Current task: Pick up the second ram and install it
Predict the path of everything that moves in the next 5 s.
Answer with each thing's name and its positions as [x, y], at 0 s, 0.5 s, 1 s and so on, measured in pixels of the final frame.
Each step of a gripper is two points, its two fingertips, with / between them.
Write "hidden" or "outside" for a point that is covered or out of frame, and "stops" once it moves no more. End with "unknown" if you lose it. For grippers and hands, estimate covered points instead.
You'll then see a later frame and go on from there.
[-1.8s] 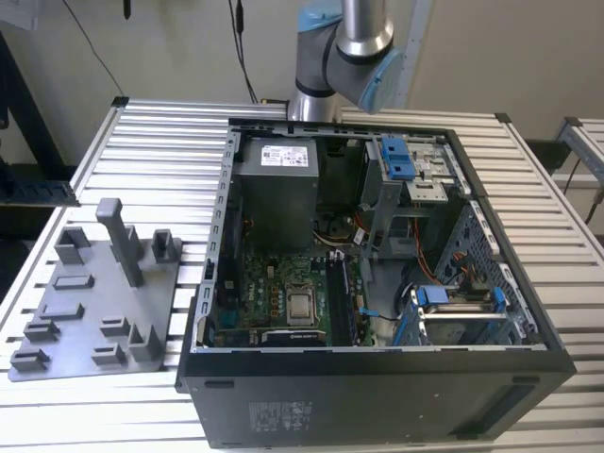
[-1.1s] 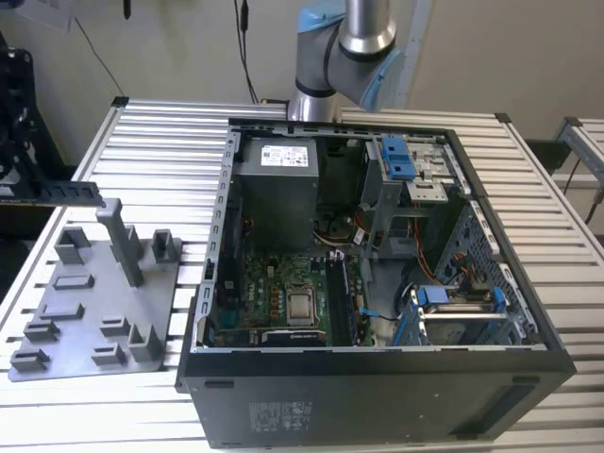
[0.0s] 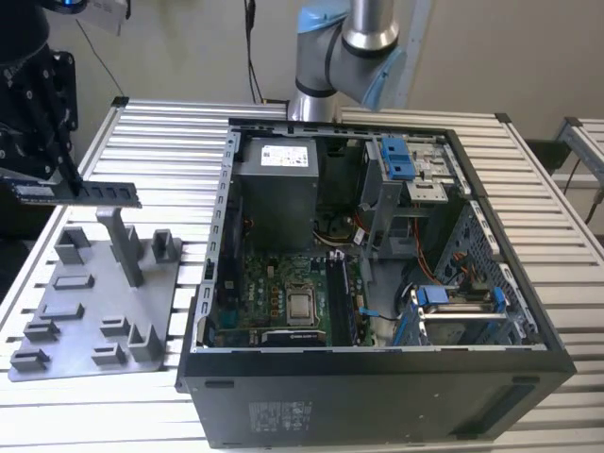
black RAM stick: [75, 193] [89, 193] [103, 193] [118, 193] [135, 193] [152, 193] [169, 193] [186, 193] [205, 193] [220, 193] [233, 193]
black two-finger gripper: [72, 191]/[75, 187] [86, 191]/[90, 188] [100, 192]/[104, 188] [115, 192]/[119, 188] [132, 192]/[135, 188] [149, 192]/[152, 188] [166, 192]/[168, 188] [183, 192]/[185, 188] [201, 192]/[203, 188] [216, 192]/[218, 188] [228, 192]/[230, 188]

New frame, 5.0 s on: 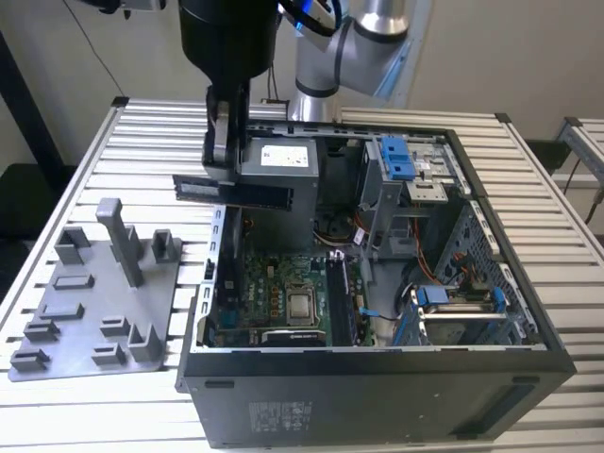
black RAM stick: [233, 193] [248, 193] [263, 193] [278, 193] [294, 193] [314, 193] [327, 194] [339, 196] [351, 196] [369, 196] [371, 195]
black two-finger gripper: [228, 192]/[230, 188] [245, 192]/[246, 188] [261, 192]/[263, 188] [278, 192]/[279, 188] [295, 192]/[296, 188] [314, 192]/[315, 189] [327, 193]/[327, 189] [339, 194]/[339, 190] [351, 194]/[351, 191] [369, 194]/[369, 191] [371, 193]/[371, 189]

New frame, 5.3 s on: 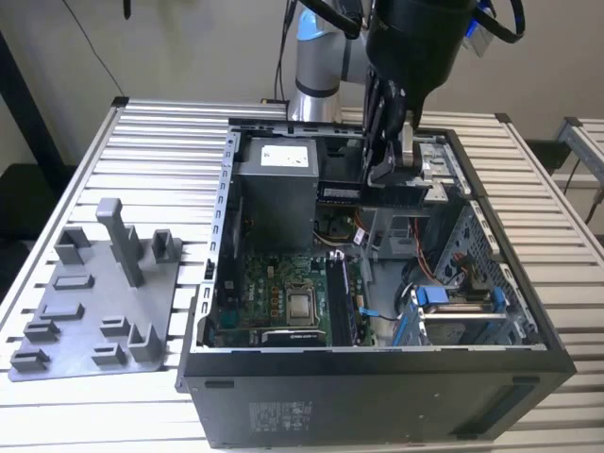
black RAM stick: [372, 194] [370, 185] [367, 176] [365, 167] [363, 159] stops
black two-finger gripper: [372, 193]/[372, 189] [369, 183]/[369, 179] [367, 174]/[367, 170] [364, 164]/[364, 160] [362, 157]/[362, 153] stops

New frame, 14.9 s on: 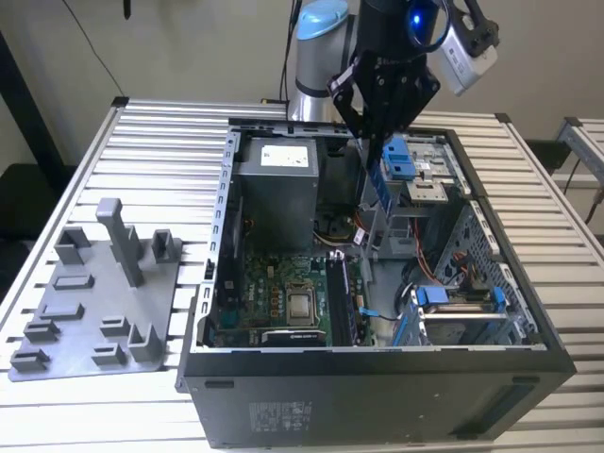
black RAM stick: [372, 169] [370, 171] [369, 173] [367, 174] [363, 180] [354, 192] [352, 198] [351, 202] [350, 204] [349, 211] [348, 218]
black two-finger gripper: [369, 163]/[374, 162] [368, 165]/[373, 164] [367, 167]/[372, 167] [366, 169]/[371, 169] [361, 173]/[366, 173] [352, 182]/[357, 182] [350, 188]/[355, 188] [349, 191]/[354, 191] [348, 193]/[353, 193] [347, 199]/[352, 199] [347, 206]/[351, 206]

